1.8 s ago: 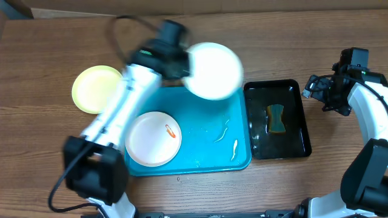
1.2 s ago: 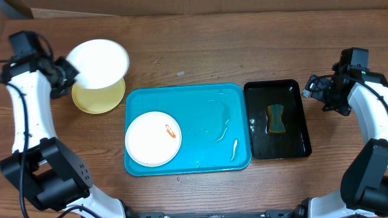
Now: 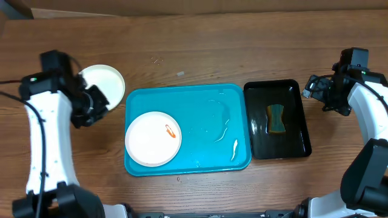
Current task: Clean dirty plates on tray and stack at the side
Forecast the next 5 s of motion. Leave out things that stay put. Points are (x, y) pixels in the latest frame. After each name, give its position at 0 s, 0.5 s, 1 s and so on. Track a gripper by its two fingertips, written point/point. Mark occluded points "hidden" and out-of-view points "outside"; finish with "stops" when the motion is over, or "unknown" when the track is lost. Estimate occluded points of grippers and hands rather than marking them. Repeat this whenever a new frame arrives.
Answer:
pale pink plate: (153, 139) (153, 139) (153, 139) (162, 133) (171, 128) (177, 124) (183, 122) (190, 119) stops
robot's left gripper: (104, 116)/(109, 112) (119, 142)/(128, 137) (123, 151)/(130, 147) (126, 154)/(131, 152) (146, 140)/(148, 138) (152, 137)/(164, 134) (156, 134)/(165, 132) (163, 133)/(171, 131) (159, 120)/(169, 118) (163, 123)/(168, 122) (160, 123)/(166, 122)
robot's right gripper: (307, 92)/(334, 107) (307, 92)/(334, 107) (307, 92)/(334, 107) (307, 92)/(334, 107) (307, 92)/(334, 107) (307, 92)/(334, 107) (307, 92)/(334, 107) (307, 92)/(334, 106) (307, 92)/(334, 106) (307, 92)/(334, 106) (301, 93)/(326, 107)

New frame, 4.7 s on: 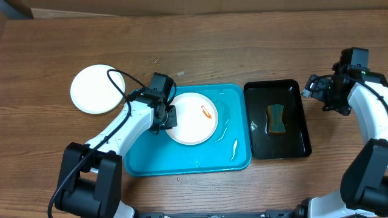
green and yellow sponge: (276, 119) (276, 119) (276, 120) (275, 127) stops
robot's right gripper: (307, 92)/(334, 106) (291, 99)/(309, 109) (268, 117)/(287, 122) (268, 135)/(281, 138) (275, 138)/(277, 139) (265, 122)/(285, 126) (275, 132)/(278, 132) (272, 121)/(278, 123) (266, 117)/(284, 121) (269, 124)/(282, 127) (268, 132)/(280, 135)

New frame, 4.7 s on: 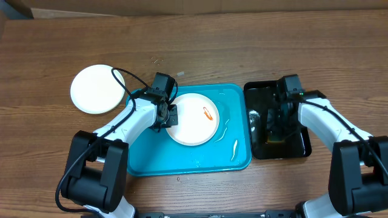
green and yellow sponge: (275, 130) (275, 129) (275, 128) (275, 127) (273, 118) (274, 117) (243, 110) (209, 103) (210, 109) (212, 115) (215, 113)
robot's right gripper: (270, 129)/(279, 131) (269, 131)/(280, 134) (275, 136)/(275, 136) (275, 126)/(275, 126) (276, 116)/(276, 116) (276, 117)/(276, 117) (260, 94)/(260, 94) (215, 102)/(215, 102) (215, 110)/(218, 109) (215, 115)/(215, 115) (209, 124)/(209, 124)

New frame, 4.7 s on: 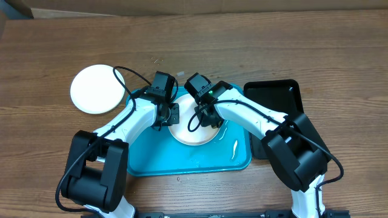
pale pink plate: (195, 119) (195, 120) (195, 120) (195, 120) (195, 120) (195, 120) (195, 120) (195, 120) (193, 118) (193, 104) (216, 92)
green and yellow sponge: (212, 117) (216, 111) (220, 105) (251, 103) (275, 111) (275, 118) stops
robot's left gripper: (169, 119)/(169, 119) (169, 119)/(169, 119) (169, 119)/(169, 119) (169, 119)/(169, 119) (169, 119)/(169, 119) (169, 119)/(170, 119) (168, 120)/(170, 120) (166, 120)/(172, 120) (168, 121)/(168, 121) (164, 102)/(164, 102) (185, 79)/(185, 79)
robot's right gripper: (214, 118)/(214, 118) (208, 125)/(208, 125) (206, 111)/(206, 111) (261, 99)/(261, 99) (276, 112)/(276, 112) (271, 119)/(284, 120) (266, 118)/(284, 120) (267, 102)/(286, 104) (301, 83)/(330, 96) (318, 80)/(345, 96) (318, 80)/(345, 96)

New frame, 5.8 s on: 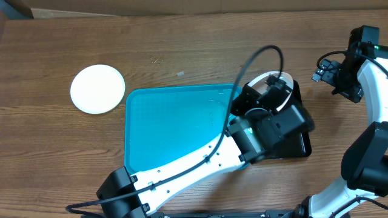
pale pink plate: (269, 94) (274, 88) (275, 87) (249, 82) (156, 69) (88, 73) (91, 77) (93, 82) (96, 85) (98, 88) (98, 89)
robot's left gripper: (245, 87)/(246, 87) (256, 82)/(256, 82) (254, 79)/(255, 79) (231, 81)/(232, 81) (114, 73)/(114, 73) (55, 102)/(55, 102) (66, 103)/(66, 103) (74, 98)/(74, 98) (66, 107)/(83, 87) (89, 92)/(111, 77) (94, 90)/(116, 77)

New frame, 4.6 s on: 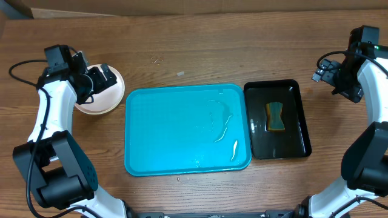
robot's right gripper: (318, 80)/(345, 96) (318, 80)/(345, 96) (318, 80)/(345, 96) (345, 59)/(377, 80) (336, 79)/(377, 92) (359, 142)/outside (324, 123)/(358, 118) (299, 117)/(329, 114) (288, 119)/(316, 117) (278, 125)/(309, 120) (273, 128)/(305, 119)

